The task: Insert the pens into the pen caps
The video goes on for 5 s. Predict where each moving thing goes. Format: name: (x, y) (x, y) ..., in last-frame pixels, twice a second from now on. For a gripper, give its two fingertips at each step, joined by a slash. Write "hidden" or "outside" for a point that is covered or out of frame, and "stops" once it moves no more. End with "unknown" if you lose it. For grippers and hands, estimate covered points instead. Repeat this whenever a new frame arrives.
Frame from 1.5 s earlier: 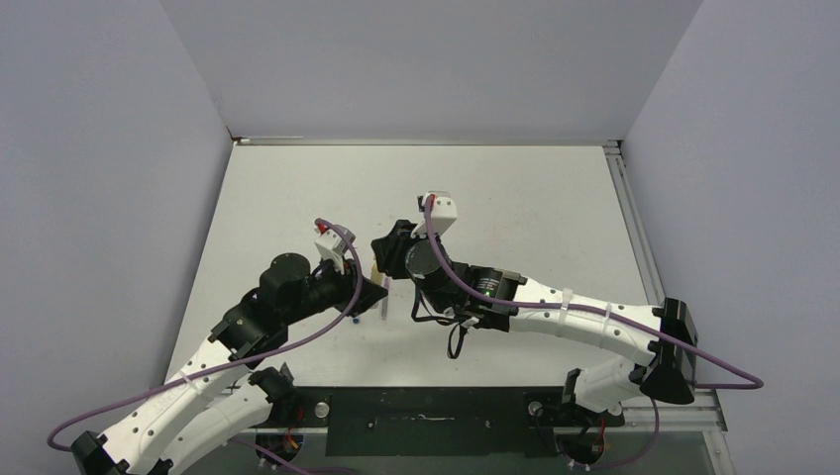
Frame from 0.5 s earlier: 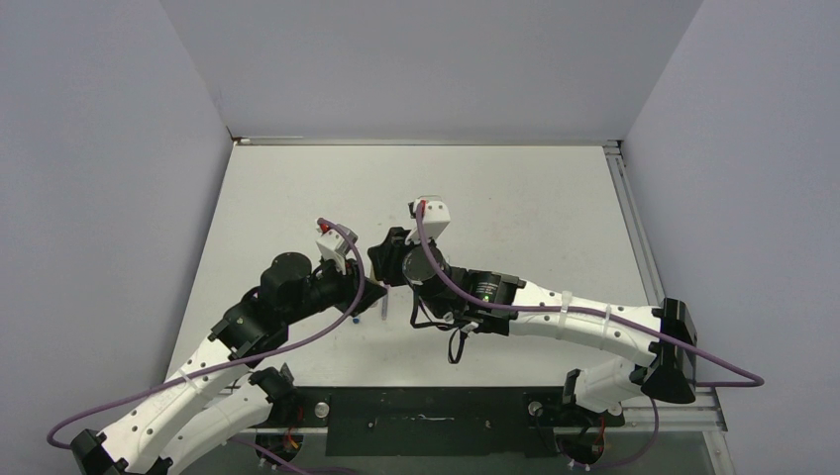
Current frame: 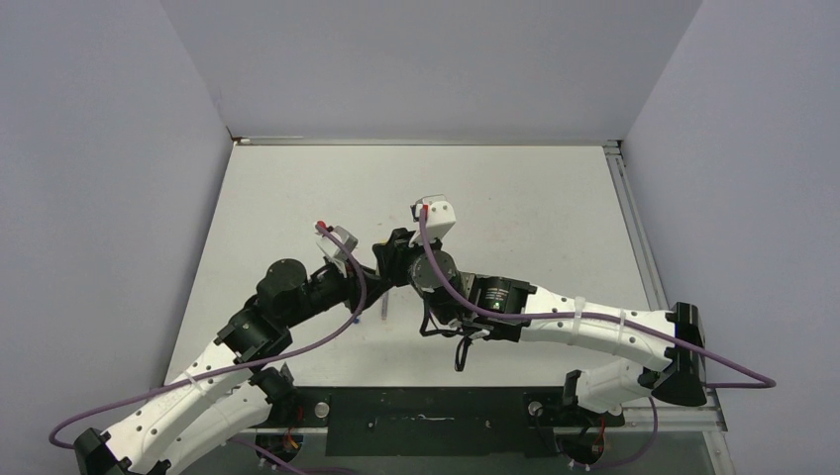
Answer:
yellow highlighter: (379, 265) (380, 263) (380, 260) (382, 265) (384, 286) (379, 307) (376, 316) (375, 319) (376, 317) (379, 316) (384, 314)
robot's left gripper: (390, 276)/(392, 279) (391, 263)/(394, 265) (390, 256)/(392, 259) (398, 281)/(399, 285) (398, 302)/(399, 306) (394, 325)/(393, 330) (393, 333)/(392, 337) (391, 335)/(390, 339) (393, 334)/(392, 339) stops
robot's right gripper: (377, 248)/(385, 247) (368, 261)/(385, 255) (386, 273)/(407, 263) (405, 281)/(427, 265) (402, 288)/(424, 267) (389, 304)/(407, 278) (356, 314)/(368, 290) (356, 306)/(360, 298) (358, 306)/(362, 298) stops

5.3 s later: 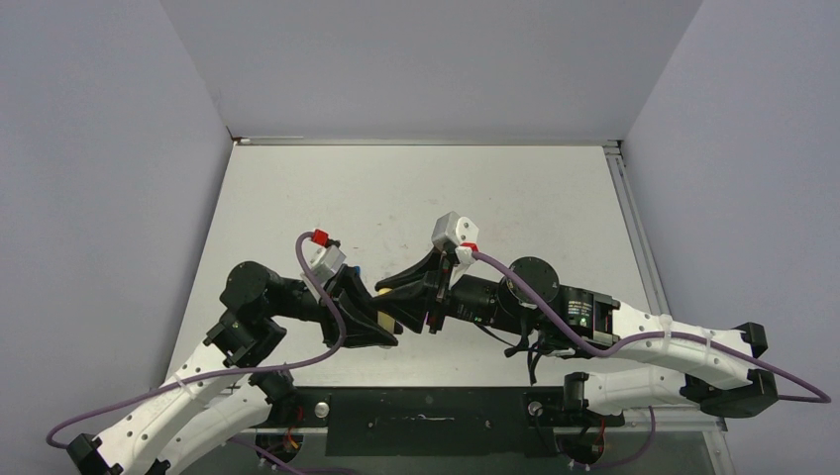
yellow highlighter: (386, 312) (387, 311) (385, 302) (378, 299) (373, 299) (375, 288) (386, 281) (381, 274) (377, 274) hidden (369, 294)
robot's left gripper: (401, 331)/(400, 335) (402, 330)/(400, 334) (397, 319)/(395, 323) (392, 317)/(391, 322) (389, 317)/(388, 321) (389, 306)/(389, 309) (397, 297)/(399, 298) (383, 290)/(386, 290) (374, 295)/(377, 295) (370, 303)/(376, 304) (370, 291)/(385, 292)
robot's right gripper: (367, 304)/(370, 296) (368, 305)/(371, 297) (368, 296)/(371, 289) (360, 289)/(364, 282) (350, 289)/(358, 279) (364, 284)/(389, 261) (430, 252)/(464, 244) (445, 268)/(478, 259) stops

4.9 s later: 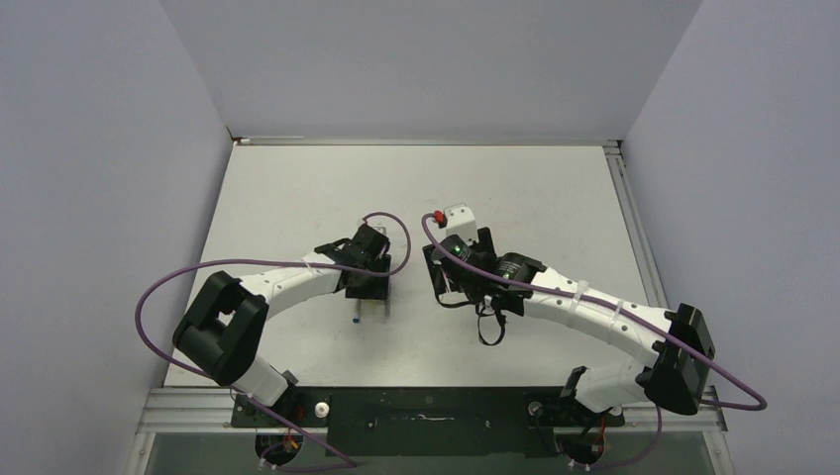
white pen with green end: (442, 281) (442, 281) (442, 281) (442, 281) (442, 281) (442, 281) (436, 269) (432, 265) (420, 269) (403, 271) (396, 274)
robot's left gripper: (369, 297)/(384, 298) (371, 273)/(387, 274) (365, 259)/(383, 262) (359, 265)/(378, 272) (358, 268)/(377, 277) (357, 267)/(377, 276) (363, 268)/(379, 276) (383, 270)/(398, 280) (403, 273)/(412, 281) (412, 275)/(414, 282) (414, 277)/(413, 279)
robot's right gripper: (442, 273)/(473, 264) (443, 265)/(470, 259) (442, 259)/(461, 258) (439, 265)/(455, 265) (437, 266)/(448, 266) (441, 266)/(442, 266) (435, 258)/(437, 258) (428, 244)/(430, 244) (421, 243)/(422, 243) (400, 252)/(401, 252) (392, 252)/(393, 252)

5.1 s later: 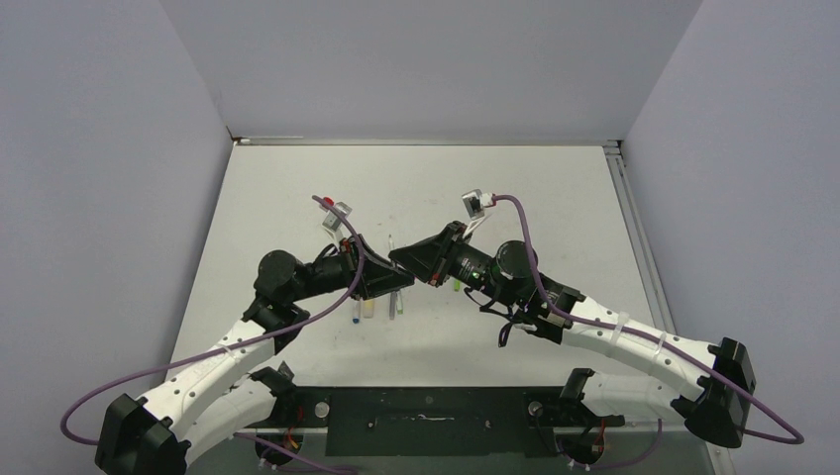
white pen with green end: (395, 274) (392, 278) (382, 284) (375, 294) (371, 299) (373, 300) (374, 300) (375, 299) (378, 296) (385, 289) (388, 291)
green pen cap: (457, 282) (457, 282) (457, 282) hidden hidden hidden hidden hidden hidden (429, 249) (401, 235)
robot's left gripper: (414, 277)/(413, 278) (411, 280)/(411, 280) (398, 286)/(398, 287) (386, 299)/(387, 300) (385, 303)/(386, 304) (386, 305)/(387, 306) (387, 306)/(388, 307) (387, 306)/(389, 307) (391, 303)/(392, 304) (401, 293)/(401, 294) (405, 294)/(405, 295)
robot's right gripper: (392, 253)/(393, 252) (391, 259)/(399, 254) (432, 248)/(455, 242) (452, 259)/(477, 257) (446, 278)/(469, 276) (447, 279)/(462, 278) (450, 279)/(460, 279) (451, 277)/(454, 277) (449, 262)/(452, 262) (427, 242)/(430, 242) (405, 225)/(407, 224)

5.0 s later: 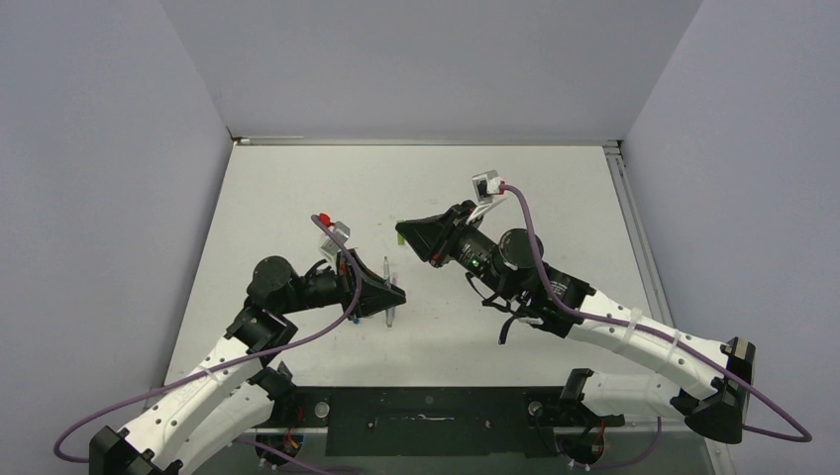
green pen cap: (400, 235) (384, 245) (383, 248) (385, 251) (386, 260) (387, 267) (386, 266) (386, 270) hidden hidden hidden
robot's right gripper: (399, 225)/(402, 224) (382, 237)/(384, 236) (381, 240)/(383, 239) (383, 243)/(386, 241) (384, 255)/(386, 253) (385, 263)/(388, 261) (394, 266)/(410, 254) (384, 246)/(402, 235) (371, 258)/(387, 249) (369, 262)/(379, 256) (371, 260)/(374, 258)

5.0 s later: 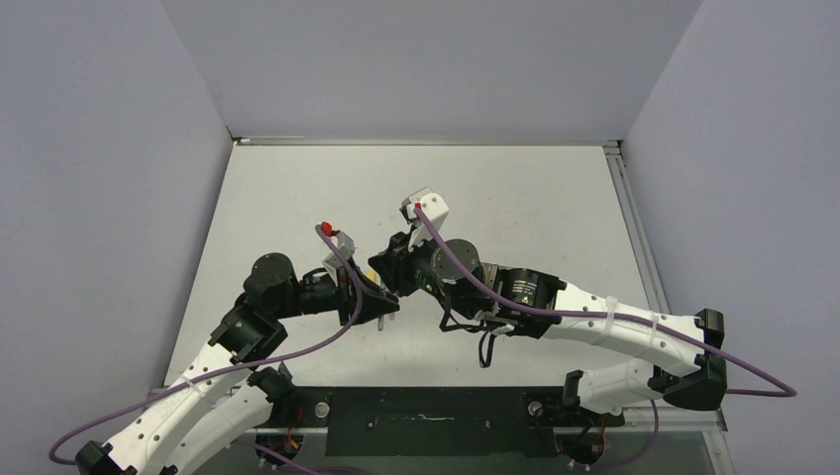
robot's left gripper: (399, 302)/(400, 304) (397, 301)/(398, 303) (396, 302)/(397, 303) (399, 301)/(400, 302) (396, 294)/(397, 295) (392, 299)/(393, 301) (401, 309)/(403, 309) (396, 299)/(398, 299) (391, 296)/(393, 297) (382, 296)/(384, 296) (382, 298)/(386, 298)
robot's right gripper: (371, 260)/(374, 258) (372, 262)/(375, 260) (372, 264)/(375, 263) (376, 260)/(379, 258) (378, 263)/(387, 258) (416, 231)/(436, 226) (459, 235)/(484, 234) (470, 256)/(495, 253) (467, 267)/(492, 264) stops

